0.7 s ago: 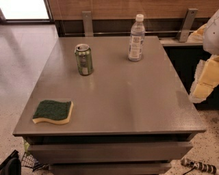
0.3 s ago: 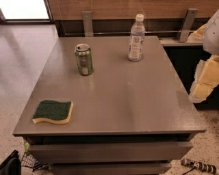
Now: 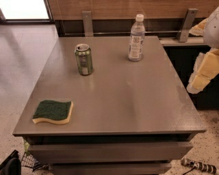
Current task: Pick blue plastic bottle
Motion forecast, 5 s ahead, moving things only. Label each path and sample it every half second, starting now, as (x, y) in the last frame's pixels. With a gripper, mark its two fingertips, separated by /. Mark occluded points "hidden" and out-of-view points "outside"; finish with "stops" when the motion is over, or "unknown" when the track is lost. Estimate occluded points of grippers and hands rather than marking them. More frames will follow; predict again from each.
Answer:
clear plastic bottle with white cap: (137, 40) (137, 40) (137, 40) (137, 40) (137, 40) (137, 40) (136, 40) (136, 40) (136, 40) (134, 39) (132, 37)
robot gripper: (190, 90)/(190, 31) (178, 68)/(185, 18) (164, 57)/(175, 17) (149, 52)/(164, 23) (141, 48)/(157, 24) (136, 46)/(151, 24) (133, 44)/(146, 25) (130, 42)/(140, 28) (127, 40)/(134, 30) (126, 39)/(131, 30) (123, 37)/(129, 28)

